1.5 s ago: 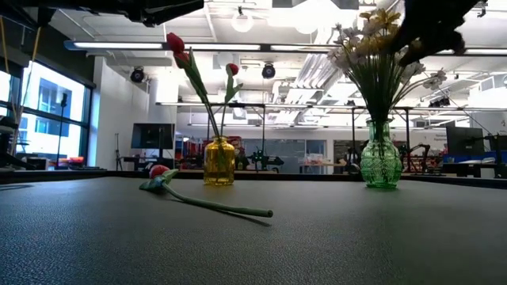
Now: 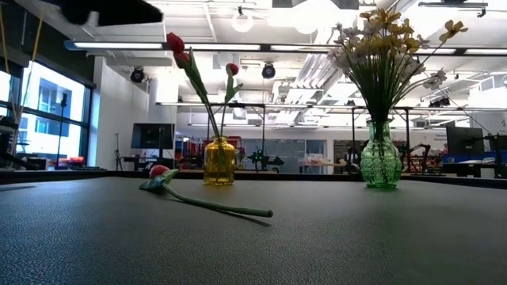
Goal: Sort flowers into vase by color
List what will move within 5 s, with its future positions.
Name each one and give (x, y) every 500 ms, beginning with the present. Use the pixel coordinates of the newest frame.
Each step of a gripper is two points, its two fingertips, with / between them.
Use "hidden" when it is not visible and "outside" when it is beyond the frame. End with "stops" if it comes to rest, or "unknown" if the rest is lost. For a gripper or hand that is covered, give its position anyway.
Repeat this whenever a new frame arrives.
red tulip with green stem: (185, 195) (185, 195) (185, 195) (185, 195) (192, 184) (209, 103) (222, 29) (222, 5) (210, 5) (196, 6) (184, 9)
left gripper: (162, 17)/(160, 13) (116, 57)/(114, 53) (70, 96)/(67, 93) (78, 96)/(75, 93) (80, 93)/(78, 90) (52, 102)/(50, 99) (109, 114)/(93, 118) outside outside outside outside
right gripper: outside outside (163, 137)/(194, 161) (151, 184)/(178, 188) (174, 184)/(177, 188) (195, 89)/(197, 93) outside outside outside outside outside

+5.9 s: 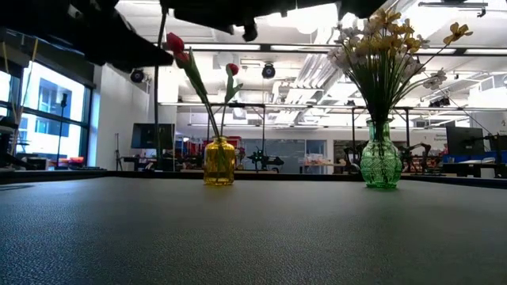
red tulip with green stem: (159, 49) (160, 51) (163, 52) (166, 55) (179, 58) (211, 50) (216, 68) (222, 85) (219, 92) (210, 90) (204, 89)
left gripper: (172, 61)/(168, 56) (173, 62)/(169, 58) (176, 65)/(173, 60) (177, 70)/(174, 66) (170, 93)/(168, 89) (159, 112)/(158, 108) (159, 111)/(158, 107) (158, 110)/(157, 107) (158, 109)/(158, 105) (160, 106)/(159, 102) (161, 103)/(161, 98)
right gripper: (161, 2)/(163, 7) (162, 5)/(164, 9) (159, 3)/(167, 15) (165, 11)/(169, 19) (179, 29)/(182, 34) (207, 30)/(210, 34) (213, 50)/(217, 54) (220, 71)/(223, 73) (229, 62)/(233, 64) (241, 28)/(245, 31) (280, 6)/(284, 9)

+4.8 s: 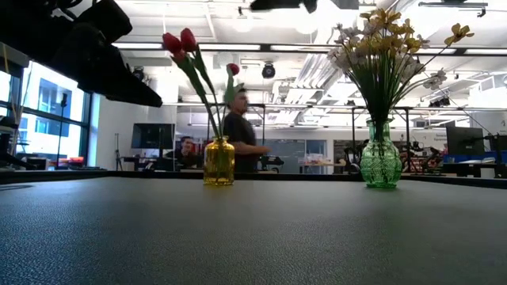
left gripper: (161, 104)/(160, 100) (162, 100)/(161, 96) (170, 85)/(170, 78) (173, 50)/(171, 35) (155, 29)/(152, 13) (141, 39)/(138, 27) (131, 43)/(128, 36) (135, 63)/(134, 59) (135, 63)/(134, 59) (135, 63)/(134, 59) (132, 56)/(131, 52)
right gripper: (250, 6)/(253, 9) (340, 6)/(345, 8) (422, 3)/(428, 7) (457, 0)/(462, 5) (444, 6)/(450, 6) (438, 20)/(445, 16) (438, 30)/(445, 21) (440, 44)/(444, 42) (398, 63)/(398, 67) stops

